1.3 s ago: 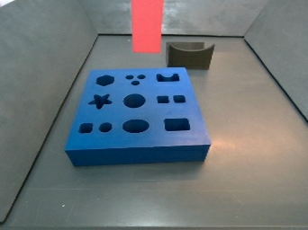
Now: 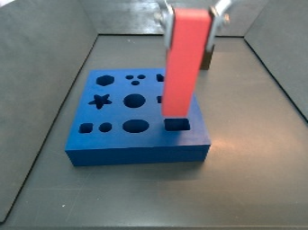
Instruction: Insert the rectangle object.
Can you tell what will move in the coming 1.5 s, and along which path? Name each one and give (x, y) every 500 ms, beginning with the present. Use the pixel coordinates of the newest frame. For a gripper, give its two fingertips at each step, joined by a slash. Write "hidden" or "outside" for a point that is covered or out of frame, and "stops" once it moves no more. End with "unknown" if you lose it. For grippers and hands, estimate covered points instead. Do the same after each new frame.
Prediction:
red rectangular block: (183, 64) (184, 78) (183, 93) (181, 104)
robot gripper: (168, 49)/(208, 51) (168, 64)/(206, 66) (168, 80)/(204, 81) (167, 95)/(200, 94)

